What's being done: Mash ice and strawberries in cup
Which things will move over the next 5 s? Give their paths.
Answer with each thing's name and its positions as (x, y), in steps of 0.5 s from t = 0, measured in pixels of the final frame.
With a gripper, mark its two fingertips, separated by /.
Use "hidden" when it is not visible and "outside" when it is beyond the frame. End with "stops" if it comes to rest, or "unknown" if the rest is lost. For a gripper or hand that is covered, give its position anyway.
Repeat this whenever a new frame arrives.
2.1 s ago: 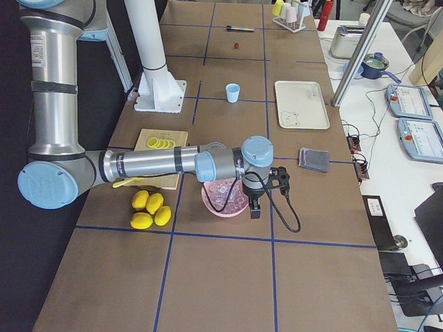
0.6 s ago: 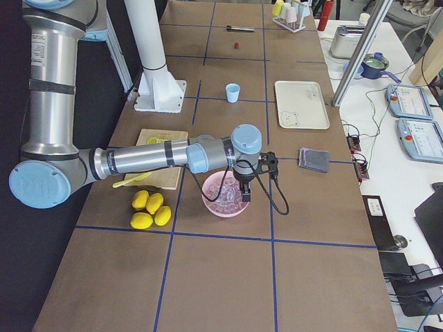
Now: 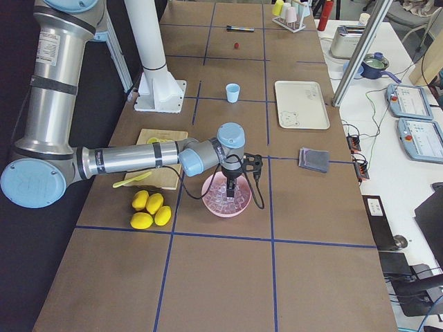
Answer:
clear ice cube: (226, 198) (226, 198) (226, 198) (226, 198) (226, 196) (231, 162) (236, 129) (240, 103) hidden hidden hidden
robot's right gripper: (233, 177)/(231, 195) (230, 181)/(225, 197) (231, 187)/(226, 202) (230, 190)/(226, 202) (229, 193)/(228, 198) (238, 177)/(236, 182) (247, 135)/(246, 140) (239, 92)/(237, 96) (233, 80)/(231, 84) (233, 80)/(231, 84) (237, 75)/(230, 88)

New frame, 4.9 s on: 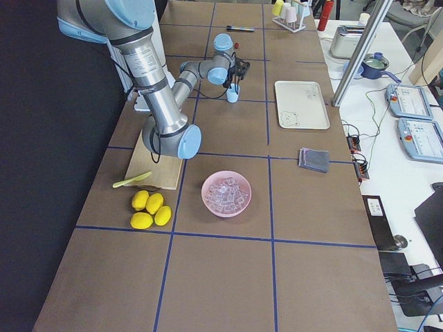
robot's right gripper: (236, 76)/(230, 87) (247, 91)/(239, 106) (242, 136)/(234, 153) (231, 168)/(219, 182) (231, 179)/(217, 191) (231, 185)/(216, 196) (229, 187)/(215, 198) (228, 188)/(214, 199) (229, 187)/(213, 199) (228, 189)/(213, 200) (226, 192)/(214, 201)

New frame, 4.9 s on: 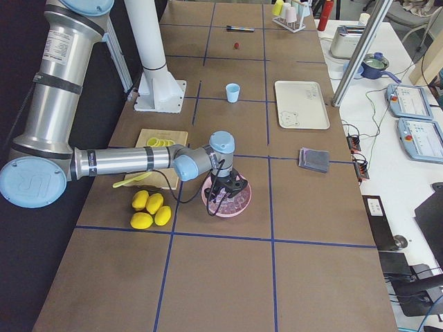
clear ice cube: (211, 196) (211, 194) (211, 192) (218, 157) (225, 122) (228, 96) (225, 81) (224, 83) hidden hidden hidden
robot's right gripper: (226, 192)/(214, 201) (223, 195)/(218, 198) (226, 188)/(221, 192) (240, 161)/(236, 166) (239, 118)/(236, 122) (232, 88)/(229, 92) (232, 79)/(229, 83) (232, 79)/(229, 84) (236, 74)/(230, 85) (244, 90)/(235, 104) (243, 130)/(234, 145)

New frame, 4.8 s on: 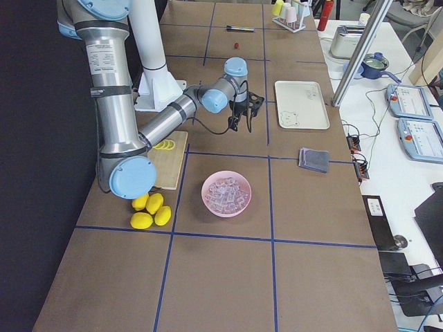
robot's right gripper: (244, 114)/(236, 128) (240, 150)/(231, 165) (237, 174)/(228, 190) (234, 181)/(225, 197) (229, 179)/(221, 193) (227, 181)/(220, 194) (226, 183)/(218, 195) (223, 187)/(221, 192) (227, 166)/(224, 171) (240, 118)/(237, 123) (239, 84)/(236, 88)

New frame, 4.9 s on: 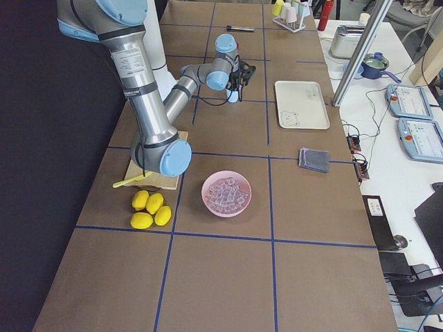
robot's left gripper: outside outside outside outside/(243, 4) (240, 21)/(239, 28) (237, 38)/(237, 46) (236, 41)/(236, 48) (236, 42)/(235, 49) (235, 46)/(235, 48) (240, 53)/(241, 54) (234, 67)/(235, 68)
robot's right gripper: (239, 87)/(237, 91) (235, 79)/(233, 83) (234, 80)/(231, 85) (243, 72)/(234, 86) (257, 84)/(248, 99) (257, 93)/(249, 109) (257, 94)/(249, 109) (257, 94)/(249, 110) (258, 93)/(249, 109) (259, 94)/(251, 110) (259, 97)/(250, 113)

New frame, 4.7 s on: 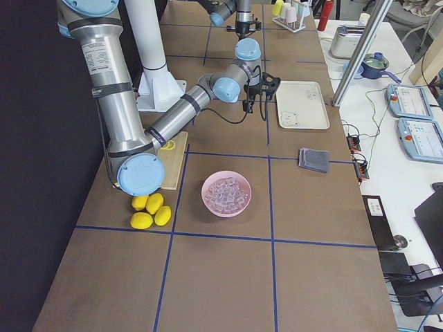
robot's left gripper: (240, 56)/(240, 57) (232, 73)/(233, 74) (228, 82)/(229, 83) (230, 83)/(231, 84) (232, 83)/(232, 84) (237, 76)/(238, 79) (248, 56)/(248, 59) (256, 32)/(255, 35) (257, 23)/(258, 28) (255, 22)/(254, 29) (252, 23)/(251, 30)
robot's right gripper: (260, 95)/(251, 111) (259, 97)/(250, 113) (258, 97)/(249, 113) (258, 97)/(249, 114) (258, 97)/(249, 114) (257, 99)/(249, 115) (257, 103)/(248, 120) (256, 104)/(247, 121) (255, 102)/(247, 119) stops

